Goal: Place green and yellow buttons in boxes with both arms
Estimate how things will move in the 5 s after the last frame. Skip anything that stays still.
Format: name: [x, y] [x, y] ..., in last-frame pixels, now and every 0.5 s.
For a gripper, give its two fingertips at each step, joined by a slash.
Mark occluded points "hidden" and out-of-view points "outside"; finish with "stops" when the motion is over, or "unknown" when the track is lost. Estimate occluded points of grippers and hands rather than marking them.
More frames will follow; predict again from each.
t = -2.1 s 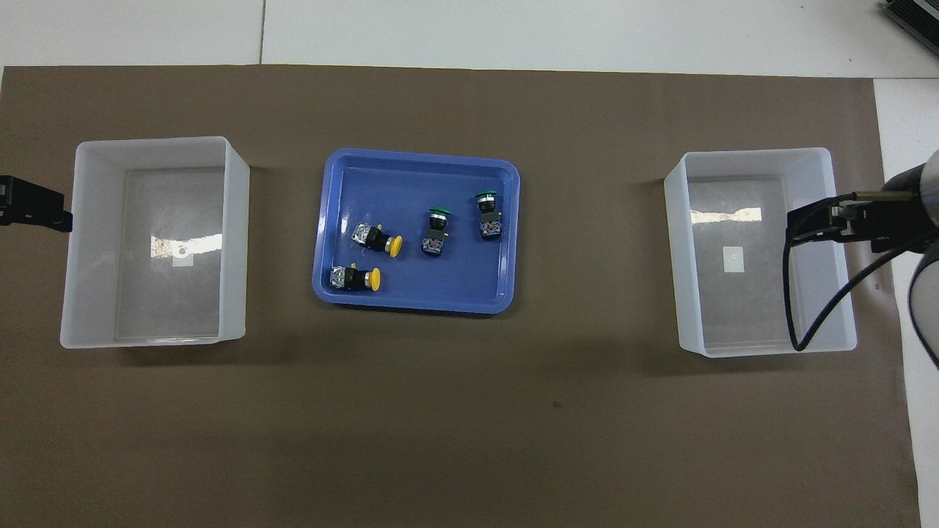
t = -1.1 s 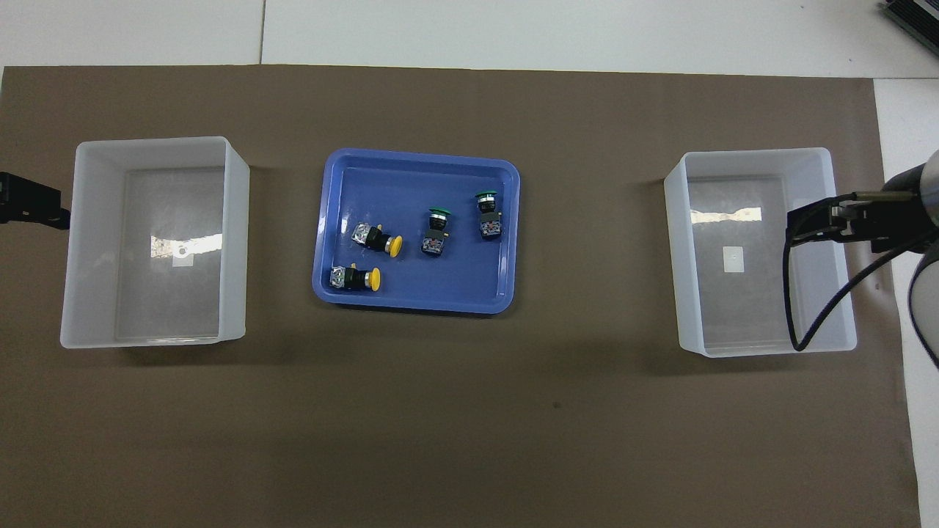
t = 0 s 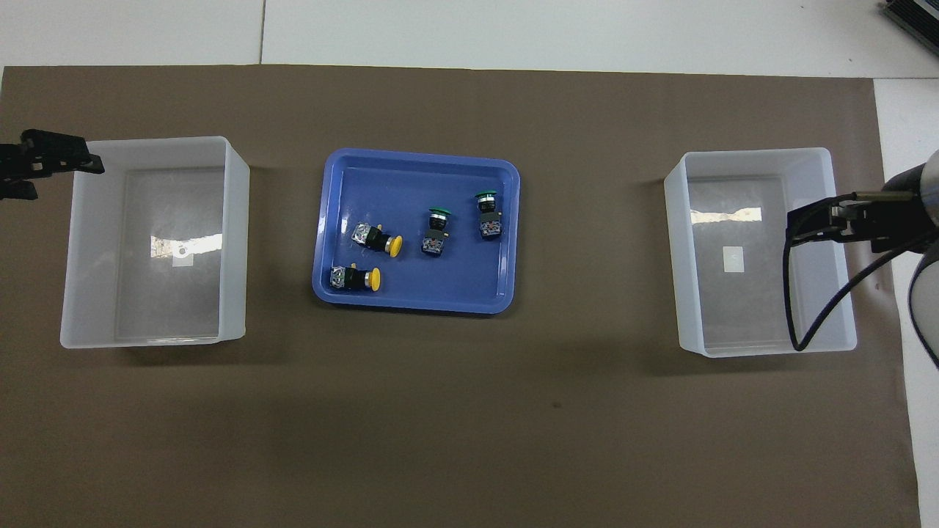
robot's left gripper: [89, 166]/[25, 190] [140, 136]/[87, 165] [208, 118]/[161, 153] [237, 113]/[199, 161] [279, 133]/[246, 184] [309, 160]/[282, 212] [335, 185]/[314, 237] [349, 198]/[337, 249] [365, 199]/[358, 249] [385, 219]/[380, 269] [392, 232]/[387, 280]

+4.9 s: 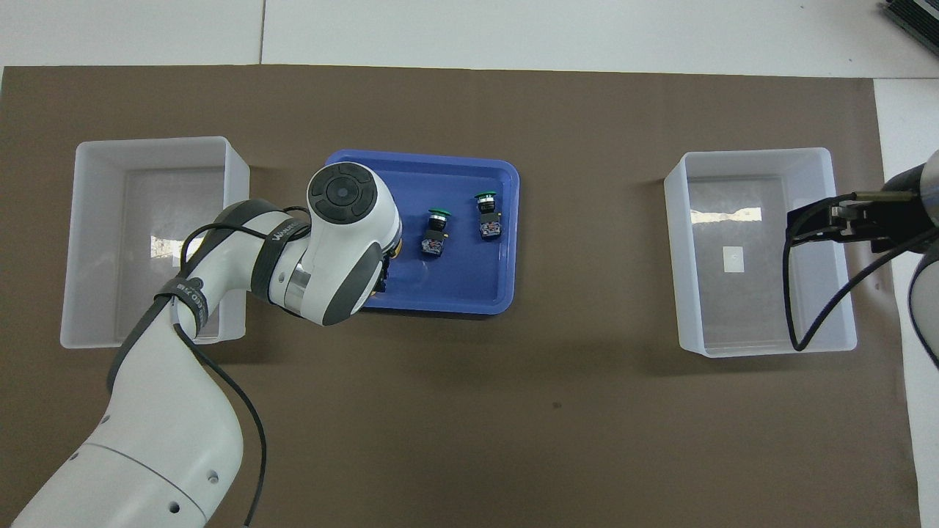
yellow push button: [377, 239] hidden hidden hidden [327, 202] [275, 165] [223, 154] [204, 158] [176, 156] [151, 162] [165, 190]
robot's left gripper: [390, 229]/[386, 278] [390, 229]/[386, 276] [388, 236]/[386, 264] [369, 220]/[368, 242] [328, 182]/[329, 204] [286, 158]/[285, 182] [238, 150]/[231, 174] [219, 158]/[203, 178] [192, 159]/[169, 174] [160, 165]/[134, 175] [169, 190]/[144, 197]

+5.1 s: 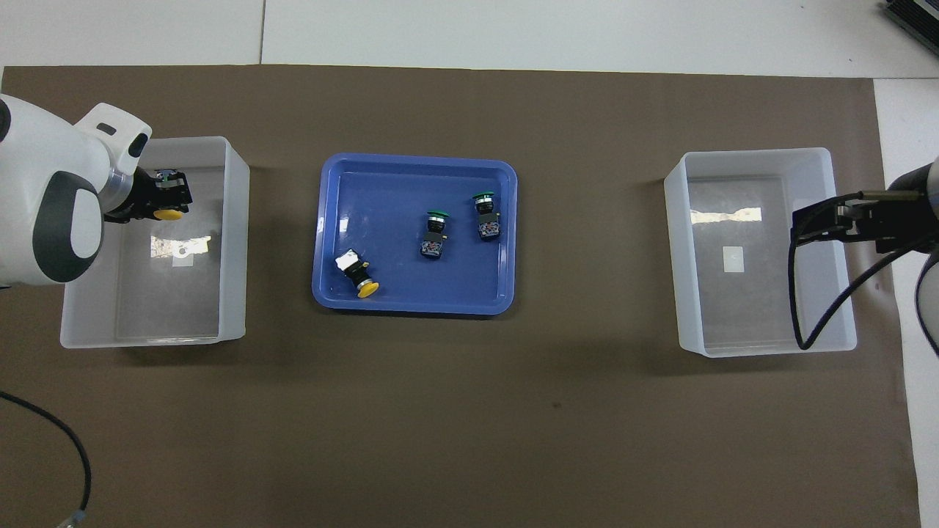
yellow push button: [169, 198] [186, 218] [198, 229] [201, 230] [201, 230] [201, 230] [201, 230] [201, 230] [201, 230] [201, 230] hidden
green push button: [434, 235] [434, 235] [434, 235] hidden hidden hidden hidden hidden [626, 209] [745, 225] [750, 236]
robot's left gripper: [180, 203]/[157, 210] [208, 236]/[187, 242] [217, 234]/[180, 245] [202, 209]/[146, 223] [172, 197]/[108, 213] [178, 196]/[115, 220] [212, 189]/[156, 227] [226, 185]/[180, 232] [245, 178]/[206, 231] [291, 176]/[262, 230] [319, 209]/[292, 261]
robot's right gripper: [879, 242]/[798, 237] [770, 211]/[694, 208] [571, 222]/[511, 215] [490, 243]/[436, 237] [462, 235]/[410, 230] [462, 248]/[417, 244] [451, 238]/[429, 237] [547, 218]/[522, 215] [690, 233]/[664, 233] [777, 247]/[751, 251] [763, 246]/[740, 250]

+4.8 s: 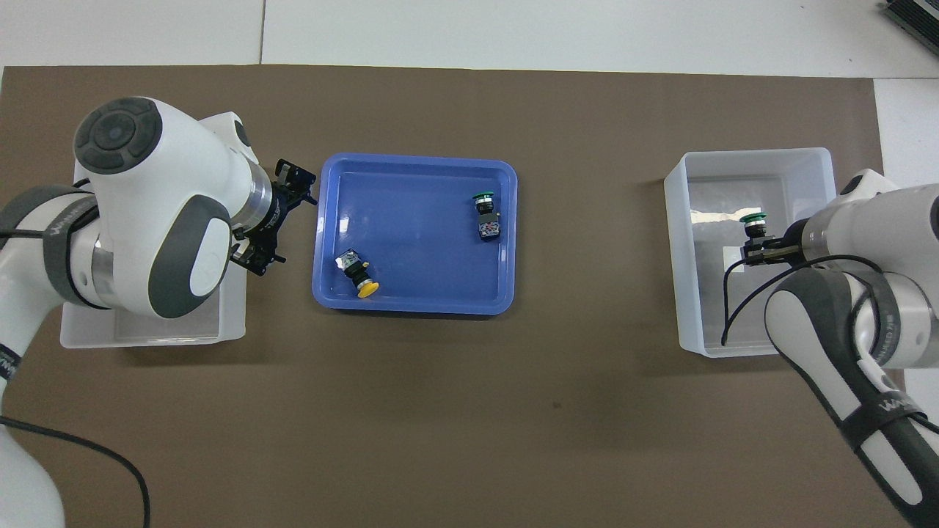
yellow push button: [357, 274] [357, 274] [357, 274] [357, 274] [357, 272] [357, 271] [357, 271] [359, 266] [347, 252] [306, 220] [252, 206]
green push button: [754, 236] [741, 235] [738, 241] stops
robot's left gripper: [307, 199]/[278, 251] [348, 233]/[322, 283] [374, 256]/[348, 302] [379, 259]/[356, 302] [366, 246]/[346, 287] [364, 242]/[347, 280] [364, 245]/[350, 277] [362, 250]/[353, 271] [341, 224]/[332, 247] [296, 192]/[286, 216] [259, 188]/[244, 211]
robot's right gripper: [773, 250]/[749, 254] [752, 247]/[730, 249] [772, 240]/[724, 246] [784, 202]/[725, 210] [678, 185]/[615, 190] [579, 194]/[521, 198] [526, 199]/[483, 202] [514, 203]/[473, 206] [511, 207]/[472, 210] [507, 215]/[472, 217] [500, 216]/[479, 217]

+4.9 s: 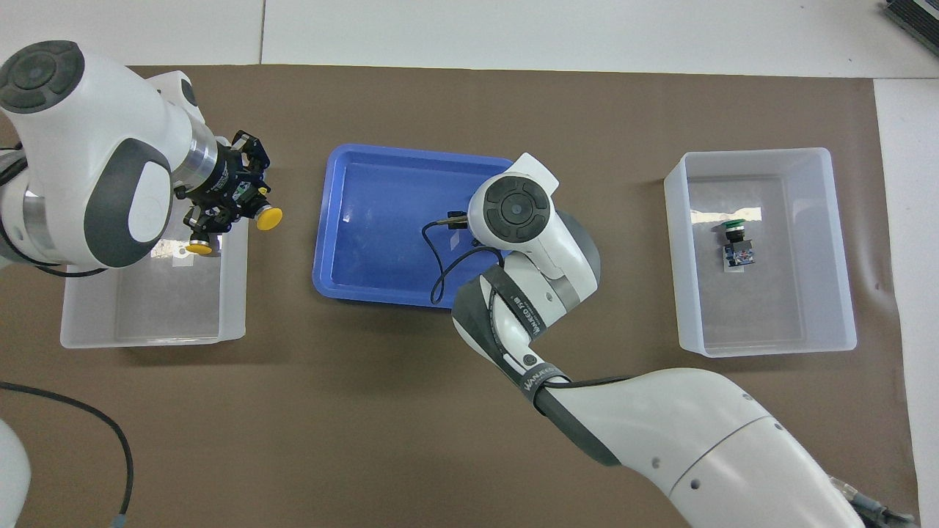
yellow push button: [255, 205] [236, 208] [189, 208] [155, 209] [130, 210] [126, 216] [133, 236] [141, 249] [148, 254] [161, 257] [161, 257]
green push button: hidden hidden hidden [713, 204] [769, 236] [767, 238] [761, 235] [766, 241] [775, 246] stops
robot's left gripper: [262, 187]/[248, 211] [231, 190]/[212, 211] [194, 191]/[170, 209] [172, 194]/[146, 207] [153, 197]/[125, 205] [144, 205]/[116, 209] [151, 224]/[124, 228] [162, 242]/[136, 246] [168, 247]/[143, 250] [174, 249]/[141, 252] [161, 230]/[115, 231]
robot's right gripper: [500, 217]/[479, 219] [539, 179]/[516, 178] [647, 187]/[621, 185] [749, 221]/[723, 221] [790, 247]/[766, 249] [773, 239]/[751, 242] [775, 240]/[753, 243] [789, 239]/[743, 245] [795, 236]/[742, 243] [835, 196]/[774, 204] [898, 192]/[823, 198]

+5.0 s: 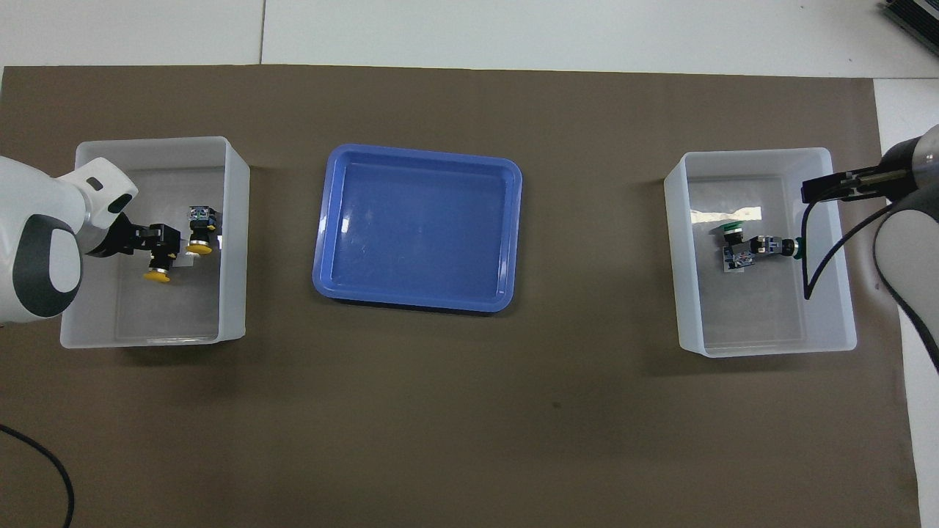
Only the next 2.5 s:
robot's left gripper: [162, 231]/[116, 232] [141, 199]/[90, 200] [129, 196]/[75, 201] [118, 192]/[55, 199] [100, 185]/[23, 193] [98, 194]/[20, 201]
robot's right gripper: [898, 191]/[823, 198] [839, 205]/[763, 206] [854, 207]/[776, 207] [875, 214]/[793, 213] [900, 231]/[819, 225] [891, 243]/[810, 237]

